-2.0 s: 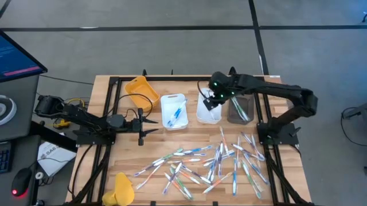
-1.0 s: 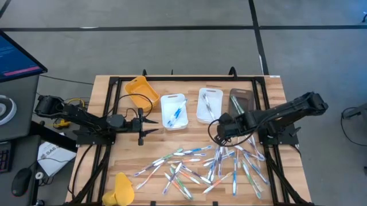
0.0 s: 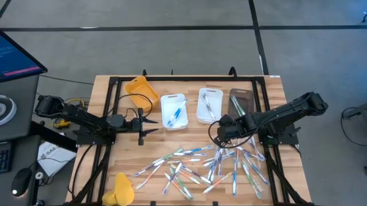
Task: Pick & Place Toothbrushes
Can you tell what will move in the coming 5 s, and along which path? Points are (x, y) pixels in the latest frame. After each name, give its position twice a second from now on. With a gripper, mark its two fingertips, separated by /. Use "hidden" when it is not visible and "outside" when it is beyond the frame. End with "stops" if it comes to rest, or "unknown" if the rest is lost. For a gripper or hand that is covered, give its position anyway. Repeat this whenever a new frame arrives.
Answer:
orange and white toothbrush: (224, 141) (224, 141) (224, 141) (224, 141) (224, 141) (224, 141) (224, 141) (224, 141) (223, 141) (221, 142) (212, 141)
robot's right gripper: (222, 135)/(224, 133) (214, 137)/(216, 136) (214, 137)/(215, 135) (213, 138)/(217, 133) (220, 139)/(227, 134) (220, 136)/(227, 131) (219, 137)/(226, 132) (218, 138)/(224, 134) (220, 137)/(220, 136) (218, 139)/(218, 138) (206, 135)/(206, 135)

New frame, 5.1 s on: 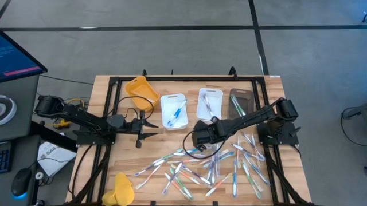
orange and white toothbrush: (210, 141) hidden hidden (173, 134) (172, 132) (172, 132) (172, 132) (171, 133) (161, 125) (152, 109) hidden
robot's left gripper: (159, 128)/(158, 133) (159, 128)/(158, 133) (159, 130)/(158, 136) (160, 129)/(159, 135) (169, 128)/(167, 139) (173, 130)/(171, 139) (172, 134)/(172, 135) (172, 134)/(171, 135) (166, 125)/(166, 126) (161, 108)/(161, 108) (144, 82)/(144, 82)
robot's right gripper: (202, 132)/(202, 132) (186, 131)/(186, 130) (172, 131)/(172, 131) (166, 131)/(166, 131) (166, 130)/(166, 130) (166, 130)/(166, 130) (166, 130)/(166, 130) (170, 131)/(171, 126) (189, 133)/(191, 127) (198, 130)/(201, 125) (200, 130)/(203, 125)

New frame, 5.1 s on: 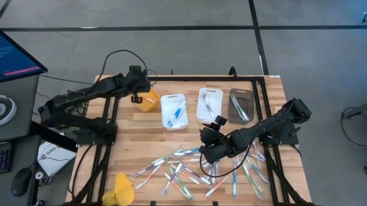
robot's left gripper: (144, 82)/(144, 82) (143, 91)/(143, 91) (141, 93)/(141, 94) (141, 93)/(141, 94) (141, 92)/(141, 93) (142, 89)/(141, 94) (144, 86)/(144, 91) stops
robot's right gripper: (200, 129)/(203, 124) (200, 130)/(203, 125) (200, 130)/(203, 125) (200, 130)/(203, 125) (200, 130)/(203, 125) (200, 130)/(203, 125) (208, 148)/(209, 144) (218, 155)/(218, 150) (216, 157)/(217, 152) (207, 156)/(209, 148) (206, 148)/(205, 139)

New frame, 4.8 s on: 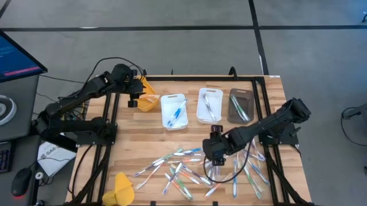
blue and white toothbrush: (197, 150) (197, 150) (196, 149) (196, 148) (196, 147) (192, 146) (189, 145) (186, 144) (179, 152) (172, 160) (169, 160)
robot's left gripper: (146, 88)/(146, 93) (146, 88)/(146, 93) (146, 88)/(146, 93) (146, 88)/(146, 93) (146, 88)/(146, 92) (146, 88)/(146, 92) (148, 91)/(148, 95) (157, 125)/(155, 129) (162, 146)/(160, 150) (163, 150)/(160, 154) (162, 150)/(160, 154)
robot's right gripper: (210, 150)/(209, 141) (207, 148)/(204, 140) (210, 149)/(207, 141) (209, 147)/(209, 146) (209, 144)/(209, 142) (209, 138)/(209, 138) (208, 136)/(208, 135) (203, 139)/(203, 139) (193, 146)/(193, 145) (190, 154)/(190, 154) (189, 154)/(189, 153)

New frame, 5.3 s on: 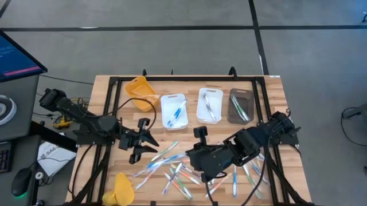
blue and white toothbrush: (168, 160) (159, 157) (156, 153) (153, 146) (148, 137) (147, 134) (147, 132) (150, 132) (153, 132) (154, 133) (156, 131)
robot's left gripper: (159, 147)/(158, 152) (153, 151)/(151, 156) (154, 146)/(151, 152) (154, 135)/(150, 149) (152, 135)/(149, 146) (153, 131)/(152, 139) (155, 133)/(155, 134) (156, 133)/(156, 133) (160, 133)/(160, 133) (163, 133)/(163, 134) (164, 132)/(164, 132)
robot's right gripper: (186, 153)/(186, 152) (177, 149)/(177, 148) (175, 147)/(175, 146) (173, 140)/(173, 139) (169, 130)/(169, 129) (166, 132)/(166, 131) (166, 133)/(166, 131) (169, 137)/(169, 132) (185, 145)/(184, 139) (200, 151)/(199, 146) (221, 146)/(220, 141)

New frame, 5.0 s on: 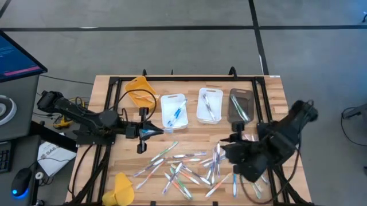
blue and white toothbrush: (156, 131) (165, 113) (174, 100) (175, 101) (176, 103) (176, 104) (177, 105) (178, 108) stops
robot's left gripper: (164, 132)/(164, 132) (172, 112)/(172, 112) (184, 98)/(184, 99) (183, 104)/(183, 104) (183, 104)/(183, 105) (182, 105)/(182, 106) (180, 106)/(181, 108) (179, 104)/(179, 108) (174, 104)/(174, 109) (162, 130)/(159, 136) (160, 133)/(157, 139)
robot's right gripper: (221, 146)/(220, 141) (221, 151)/(220, 147) (221, 152)/(220, 147) (221, 153)/(220, 148) (221, 153)/(220, 148) (221, 153)/(220, 148) (221, 153)/(220, 148) (220, 154)/(220, 149) (213, 159)/(212, 154) (218, 148)/(219, 144) (220, 140)/(222, 137)

